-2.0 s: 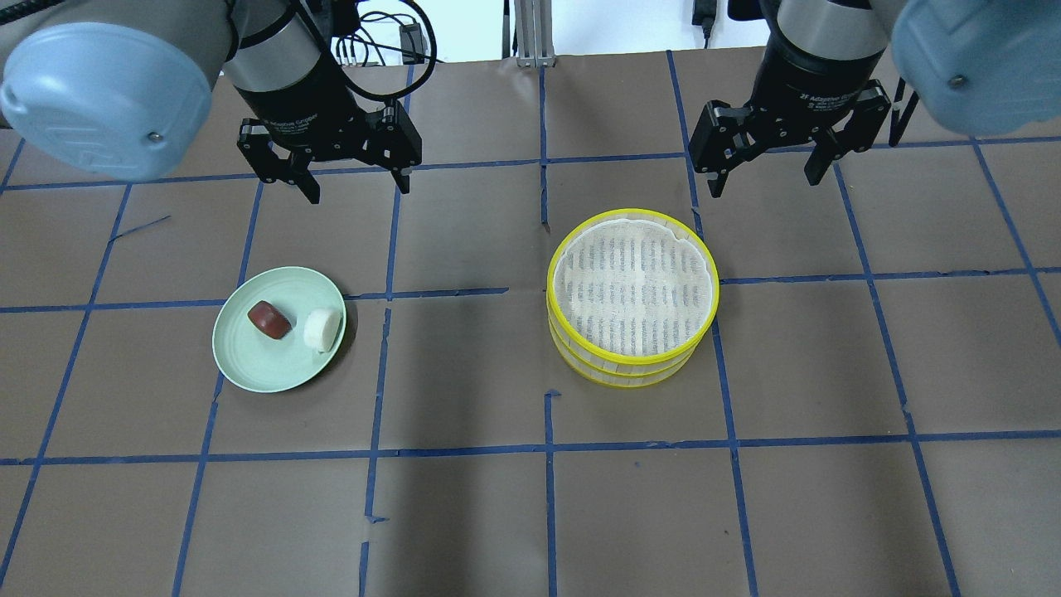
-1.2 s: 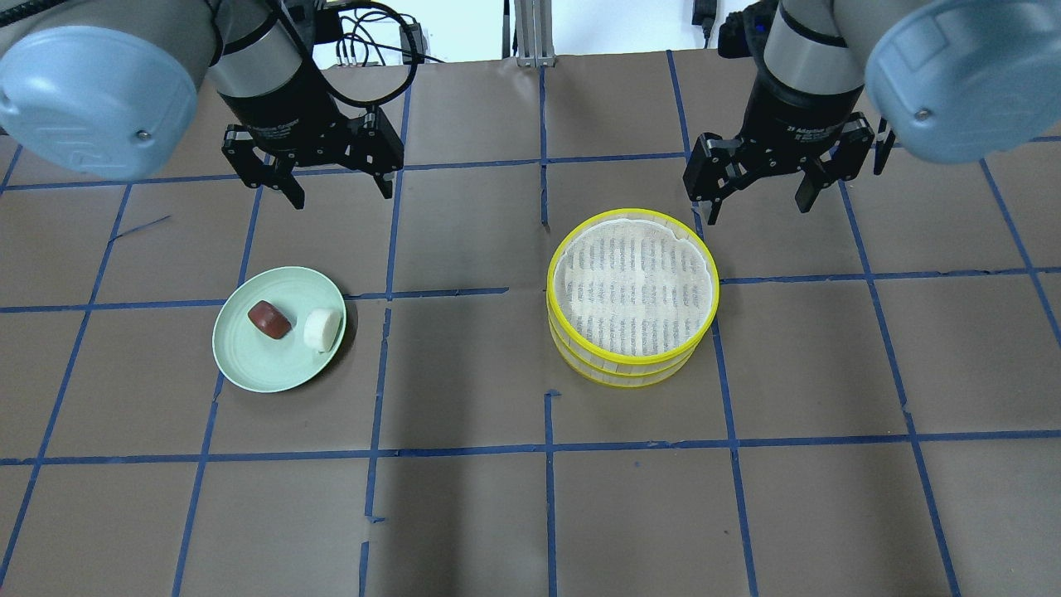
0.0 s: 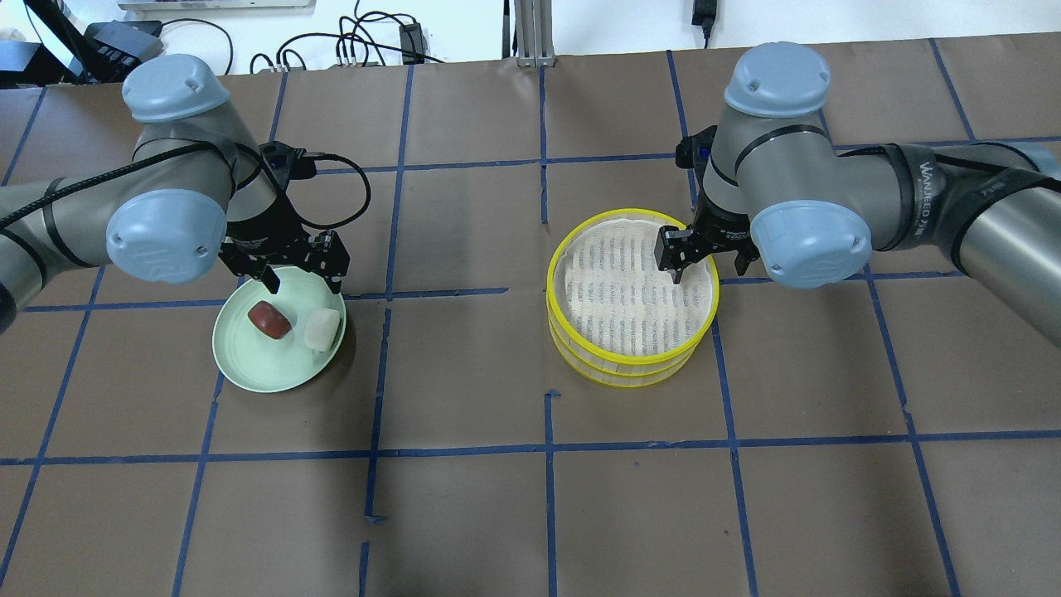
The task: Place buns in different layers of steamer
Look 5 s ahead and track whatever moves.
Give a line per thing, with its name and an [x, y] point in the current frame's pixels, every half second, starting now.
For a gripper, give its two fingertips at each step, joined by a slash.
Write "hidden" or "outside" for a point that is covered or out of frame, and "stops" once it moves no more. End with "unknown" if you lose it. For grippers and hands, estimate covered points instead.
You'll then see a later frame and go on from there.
white bun: [322, 328] [322, 328] [322, 328] [322, 321] [323, 302] [324, 284] [417, 262] [562, 257] hidden hidden hidden
yellow-rimmed steamer tray: [632, 292] [628, 292] [632, 288] [655, 271] [680, 260] [704, 249] [730, 245] [754, 251] [753, 259] [731, 259] [709, 259]
robot's left gripper: [279, 289]/[336, 288] [286, 304]/[337, 305] [296, 313]/[342, 314] [306, 324]/[342, 324] [308, 327]/[312, 327] [298, 301]/[300, 301] [394, 245]/[396, 244] [575, 255]/[576, 254] [601, 274]/[613, 268] [538, 267]/[585, 243] [386, 258]/[434, 245]
robot's right gripper: [678, 275]/[738, 268] [698, 277]/[716, 275] [712, 274]/[718, 274] [755, 243]/[761, 242] [783, 229]/[789, 228] [794, 225]/[801, 224] [821, 225]/[828, 225] [851, 233]/[858, 232] [863, 235]/[870, 234] [860, 233]/[867, 232] [811, 235]/[818, 235]

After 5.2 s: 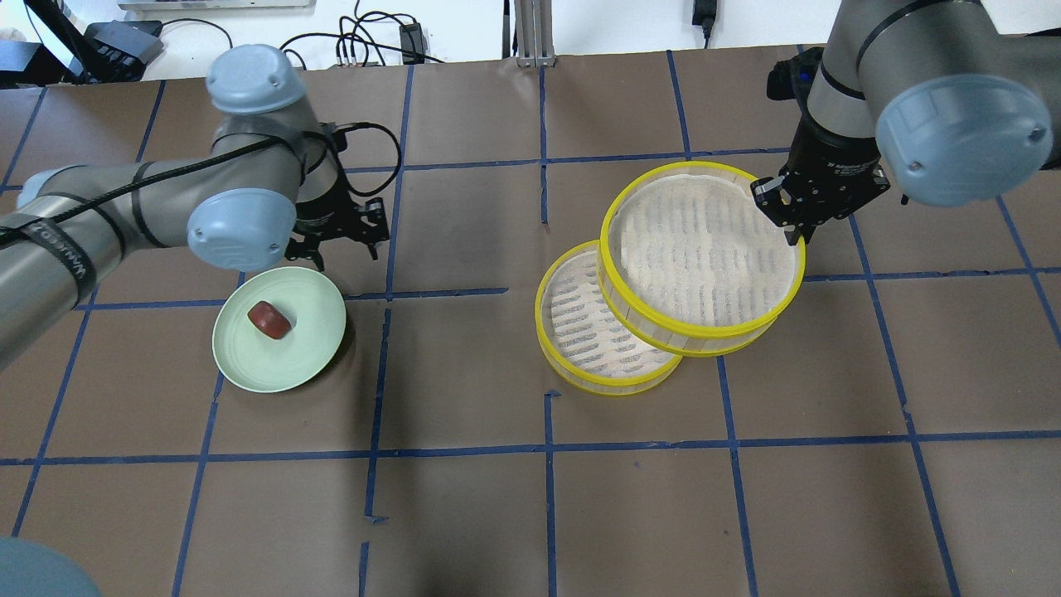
brown bun: [269, 318] [269, 318] [269, 318] [270, 316] [263, 303] [256, 293] [255, 292] [255, 292] [255, 292] [257, 291] [354, 273]
yellow-rimmed steamer tray: [701, 259] [672, 274] [642, 289] [633, 294] [631, 296] [627, 294] [625, 294] stops
robot's left gripper: [327, 265]/[376, 254] [245, 302]/[291, 292] [247, 316]/[288, 306] [266, 315]/[276, 313] [259, 300]/[263, 299] [250, 288]/[254, 287] [249, 287]/[253, 286] [249, 286]/[253, 285] [249, 287]/[253, 286] [250, 286]/[254, 285] [305, 259]/[309, 258]
robot's right gripper: [793, 238]/[800, 237] [744, 255]/[750, 254] [722, 275]/[728, 274] [715, 279]/[721, 278] [714, 282]/[720, 281] [710, 278]/[715, 278] [706, 275]/[712, 275] [704, 278]/[710, 277] [702, 279]/[707, 279] [683, 277]/[710, 274] [694, 232]/[767, 226]

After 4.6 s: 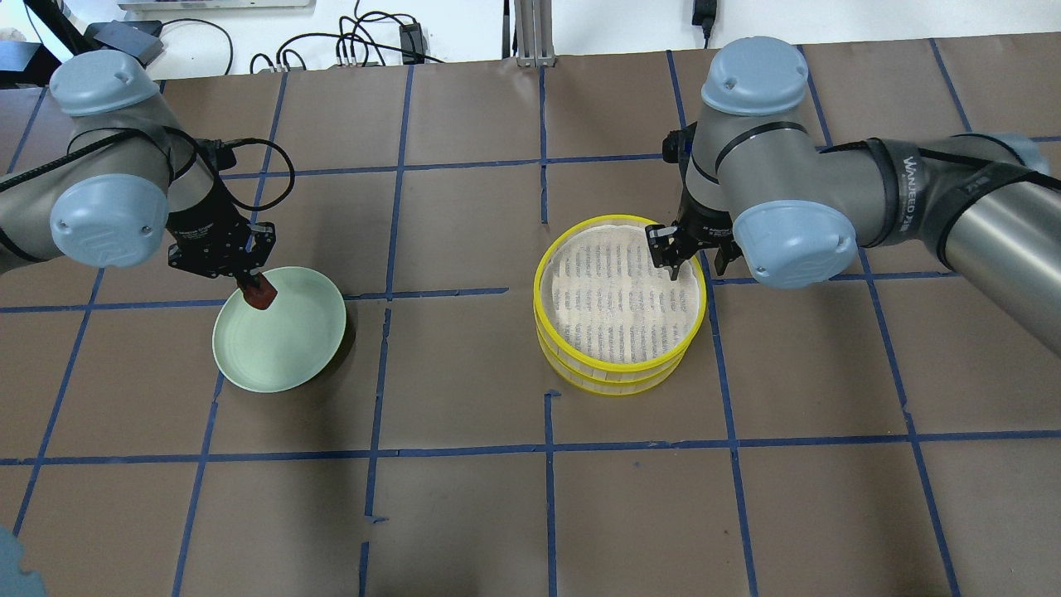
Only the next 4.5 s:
brown bun: [257, 290] [383, 268] [515, 257] [616, 275] [632, 296] [615, 314] stops
robot's left gripper: [253, 284]/[257, 283] [337, 250]/[341, 249] [519, 251]/[523, 248] [608, 267]/[619, 260] [582, 271]/[633, 242] [533, 240]/[591, 209] [397, 207]/[469, 191] [276, 212]/[353, 207] [267, 225]/[344, 224] [269, 233]/[348, 232]
robot's right gripper: [679, 271]/[716, 268] [711, 221]/[787, 216] [744, 201]/[828, 198] [744, 199]/[828, 196] [742, 195]/[827, 192] [746, 186]/[833, 183] [749, 177]/[839, 173] [730, 181]/[821, 176] [727, 178]/[818, 174] [726, 173]/[818, 169]

